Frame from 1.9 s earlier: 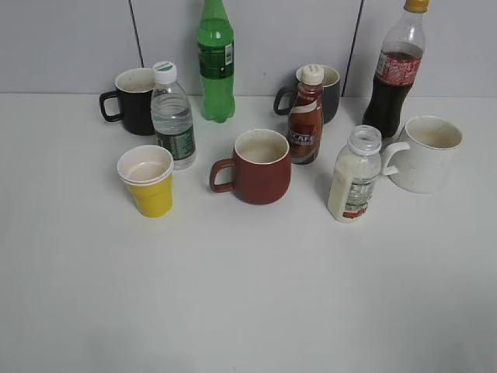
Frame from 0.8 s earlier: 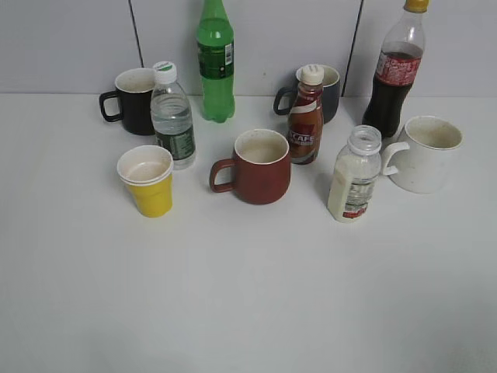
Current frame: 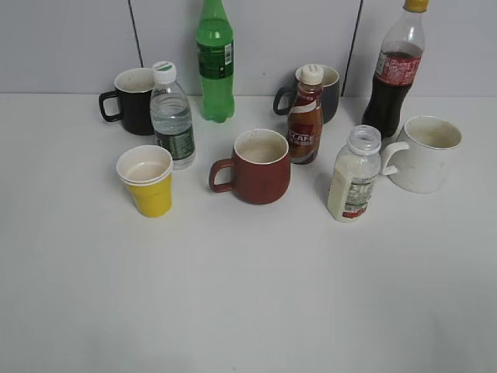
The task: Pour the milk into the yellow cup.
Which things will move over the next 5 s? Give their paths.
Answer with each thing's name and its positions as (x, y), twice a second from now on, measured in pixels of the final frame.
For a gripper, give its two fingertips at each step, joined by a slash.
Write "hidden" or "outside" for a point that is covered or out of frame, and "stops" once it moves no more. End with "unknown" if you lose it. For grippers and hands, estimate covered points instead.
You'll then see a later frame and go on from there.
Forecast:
yellow paper cup: (147, 180) (147, 180) (147, 180) (147, 180) (147, 180) (147, 180) (148, 178) (149, 176) (146, 175) (141, 164) (144, 164)
robot's left gripper: outside outside (0, 63)/(19, 63) (84, 150)/(105, 161) (106, 189)/(134, 209) (127, 180)/(153, 201) (141, 174)/(166, 194) (153, 169)/(176, 186) (155, 171)/(173, 183) (150, 158)/(168, 171) (158, 163)/(174, 177)
robot's right gripper: outside outside outside (402, 113)/(451, 98) (383, 177)/(428, 163) (374, 213)/(415, 197) (371, 202)/(412, 187) (367, 207)/(407, 192) (355, 210)/(393, 195) (340, 205)/(375, 190) (328, 193)/(362, 181)

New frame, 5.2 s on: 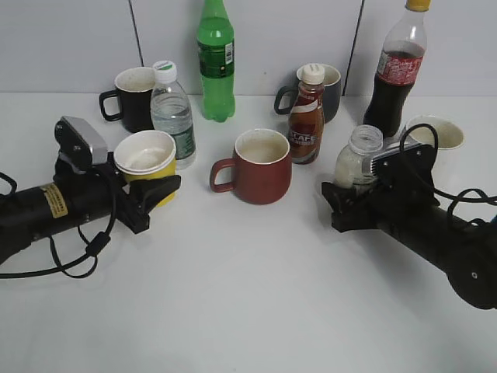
yellow paper cup: (148, 167) (171, 169) (189, 174) (217, 196) (225, 203) (227, 209) (230, 214) (246, 209) stops
open milk bottle: (354, 175) (358, 172) (349, 152) (335, 136) (331, 139) (326, 130) (303, 127) (299, 124) (295, 126) (295, 125) (294, 122)
robot's left gripper: (161, 166)/(177, 181) (184, 167)/(200, 183) (204, 175)/(218, 193) (231, 196)/(244, 217) (240, 204)/(252, 226) (242, 210)/(253, 232) (243, 215)/(254, 239) (265, 210)/(275, 236) (268, 211)/(278, 238) (265, 210)/(275, 236) (270, 210)/(279, 237)
robot's right gripper: (327, 188)/(359, 177) (330, 186)/(354, 177) (321, 169)/(345, 153) (305, 159)/(329, 140) (304, 162)/(327, 141) (300, 150)/(323, 128) (286, 153)/(303, 123) (287, 141)/(298, 107) (290, 133)/(297, 99) (291, 128)/(296, 93) (291, 122)/(294, 87)

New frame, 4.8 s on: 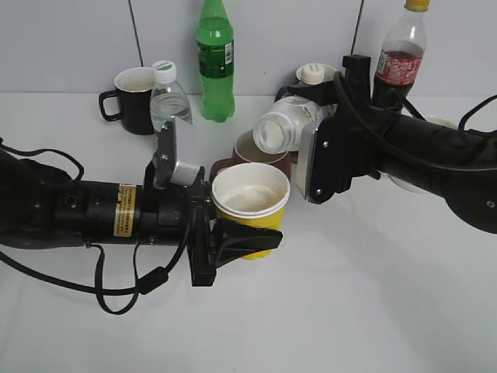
yellow paper cup: (250, 209) (250, 210) (250, 211) (250, 211) (250, 211) (250, 211) (250, 211) (221, 185) (178, 169) (157, 156) (155, 160)
open milk bottle: (294, 123) (293, 120) (292, 117) (291, 114) (291, 113) (292, 111) (297, 107) (311, 97) (343, 112) (354, 145) (355, 159)
robot's left gripper: (270, 210)/(279, 237) (270, 211)/(279, 238) (270, 211)/(279, 238) (270, 211)/(278, 238) (270, 211)/(278, 238) (270, 211)/(278, 238) (270, 211)/(278, 238) (241, 183)/(251, 207) (189, 170)/(201, 189) (166, 158)/(181, 171) (162, 166)/(178, 178)
robot's right gripper: (291, 125)/(294, 90) (290, 118)/(292, 84) (290, 114)/(291, 80) (290, 111)/(291, 77) (289, 109)/(291, 74) (289, 109)/(291, 74) (287, 116)/(295, 80) (285, 111)/(310, 86) (311, 136)/(338, 124) (330, 172)/(356, 163) (327, 178)/(352, 169)

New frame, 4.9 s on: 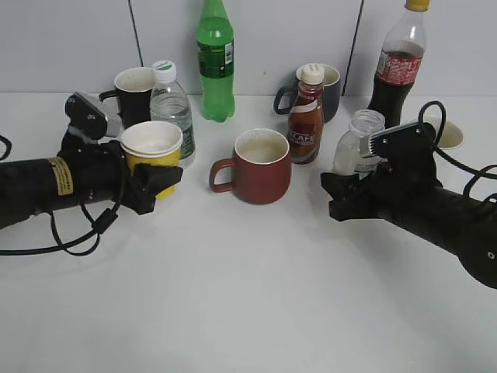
yellow paper cup: (154, 159) (160, 170) stops
open milk bottle: (355, 159) (355, 159) (355, 159) (356, 162) (353, 174) (359, 174) (361, 175) stops
robot's left gripper: (162, 161)/(178, 173) (169, 172)/(185, 184) (169, 175)/(187, 188) (162, 175)/(184, 191) (155, 179)/(180, 197) (143, 194)/(169, 212) (108, 202)/(139, 218) (51, 221)/(95, 225) outside outside outside
robot's right gripper: (326, 178)/(352, 169) (327, 178)/(352, 168) (327, 178)/(352, 168) (327, 181)/(353, 171) (326, 188)/(351, 179) (332, 185)/(365, 174) (346, 210)/(383, 198) (388, 245)/(431, 235) (491, 239)/outside outside outside

